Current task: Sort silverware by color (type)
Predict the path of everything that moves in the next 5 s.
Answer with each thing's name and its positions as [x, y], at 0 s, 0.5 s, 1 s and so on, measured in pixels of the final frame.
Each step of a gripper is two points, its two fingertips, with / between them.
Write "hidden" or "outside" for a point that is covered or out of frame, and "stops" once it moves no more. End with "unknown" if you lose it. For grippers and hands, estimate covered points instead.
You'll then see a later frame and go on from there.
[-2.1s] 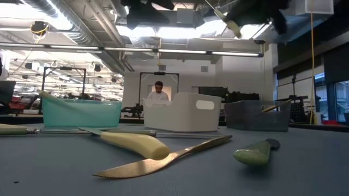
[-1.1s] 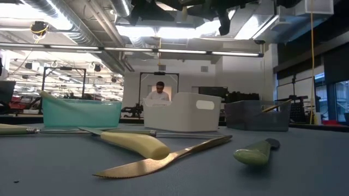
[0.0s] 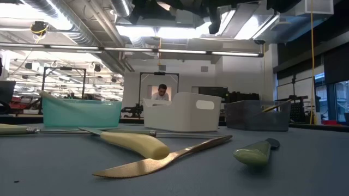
yellow-handled knife: [168, 7] [168, 7] [168, 7] [168, 7] [168, 7] [162, 8] [144, 12] [127, 16] [73, 53] [52, 106] [42, 126]
robot's left gripper: [175, 19]/[182, 9] [178, 19]/[182, 15] [179, 18]/[181, 16] [179, 19]/[181, 16] [179, 19]/[181, 17] [179, 19]/[181, 17] [166, 19]/[167, 17] [111, 33]/[112, 31] [57, 47]/[58, 46] [40, 79]/[40, 79] [37, 81]/[37, 81]
robot's right gripper: outside/[175, 2] outside/[176, 3] outside/[175, 3] outside/[175, 3] outside/[175, 4] outside/[175, 10] outside/[189, 9] [199, 4]/[204, 14] [200, 7]/[204, 17] stops

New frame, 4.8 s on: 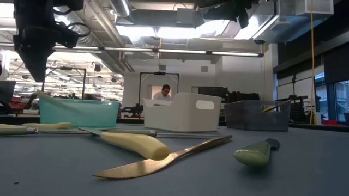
yellow-handled knife: [42, 126] [42, 126] [42, 126] [42, 126] [42, 126] [42, 126] [48, 123] [74, 103] [96, 73] [98, 70] [99, 66]
robot's left gripper: [40, 82]/[40, 82] [43, 77]/[43, 77] [65, 82]/[59, 77] [54, 112]/[41, 113] [49, 129]/[35, 132] [43, 132]/[36, 133] [55, 126]/[50, 127] [93, 102]/[90, 103] [119, 51]/[119, 51] [110, 33]/[112, 33] [100, 40]/[103, 40]

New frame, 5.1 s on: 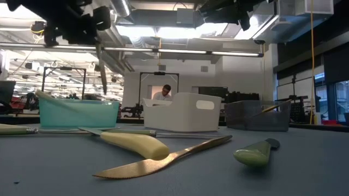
yellow-handled knife: [101, 64] [96, 85] [92, 100] [91, 104] [90, 109] stops
robot's left gripper: [98, 43]/[101, 41] [93, 69]/[97, 68] [89, 82]/[94, 81] [87, 87]/[95, 84] [89, 78]/[96, 75] [116, 57]/[121, 51] [122, 45]/[126, 37] [121, 35]/[123, 25] [129, 36]/[132, 26] [137, 37]/[140, 27] [138, 36]/[140, 26]
robot's right gripper: [201, 12]/[206, 21] [201, 12]/[206, 21] [201, 12]/[206, 21] [201, 12]/[206, 21] [201, 12]/[206, 21] [203, 18]/[208, 26] [203, 18]/[208, 26] [203, 18]/[208, 26] [204, 20]/[208, 28] outside/[208, 6] outside/[212, 7]

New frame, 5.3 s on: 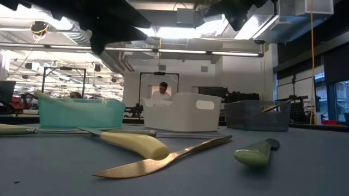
robot's left gripper: [148, 36]/[150, 27] [183, 25]/[188, 14] [197, 18]/[204, 8] [196, 34]/[203, 27] [196, 45]/[204, 40] [196, 51]/[204, 47] [197, 51]/[204, 47] [195, 52]/[203, 49] [184, 30]/[190, 26] [174, 43]/[176, 37] [163, 59]/[162, 55]
robot's right gripper: outside/[213, 9] outside/[213, 9] outside [307, 8]/[272, 21] [302, 69]/[263, 74] [291, 132]/[254, 124] [277, 144]/[244, 136] [282, 160]/[250, 152] [274, 159]/[264, 157] [267, 159]/[263, 158] [256, 157]/[253, 156]

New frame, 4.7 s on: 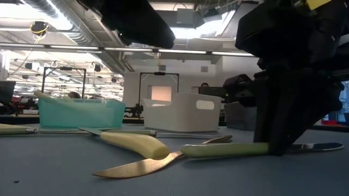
green-handled knife: [258, 149] [254, 146] [239, 143] [229, 141] [221, 137] [214, 132] [210, 130] [211, 130] [211, 130] [211, 130] [214, 132]
gold knife: [165, 159] [163, 160] [155, 150] [153, 147] stops
yellow-handled knife: [130, 142] [128, 143] [115, 139] [109, 137] stops
robot's left gripper: [172, 46]/[173, 41] [162, 58]/[162, 54] [159, 59]/[154, 48] [144, 110]/[133, 110] [167, 137]/[164, 145] [178, 128]/[179, 134] [179, 124]/[182, 130] [179, 126]/[181, 129] [183, 123]/[184, 124] [182, 127]/[182, 129] [179, 140]/[179, 141]
robot's right gripper: [263, 158]/[260, 158] [252, 155]/[249, 155] [231, 147]/[230, 147] [224, 142]/[222, 142] [218, 140]/[216, 139] [209, 132]/[207, 131] [205, 128]/[204, 127] [202, 124]/[200, 123] stops

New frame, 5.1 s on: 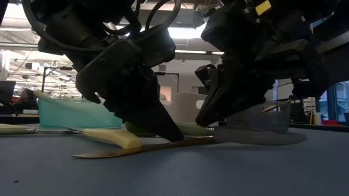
green-handled knife: [215, 132] [215, 132] [215, 132] [215, 132] [219, 111] [196, 68] [177, 57] [172, 73] [171, 93] [169, 108] [168, 109]
robot's left gripper: [179, 141]/[179, 141] [179, 140]/[179, 141] [179, 141]/[179, 141] [180, 139]/[180, 140] [189, 116]/[189, 116] [177, 65]/[177, 64] [157, 56]/[157, 56] [152, 72]/[151, 72] [153, 96]/[152, 96] [153, 103]/[152, 104] [153, 102]/[151, 104]
robot's right gripper: [203, 124]/[203, 124] [204, 124]/[203, 124] [208, 126]/[201, 124] [210, 103]/[200, 102] [222, 71]/[214, 71] [235, 15]/[229, 18] outside outside stops

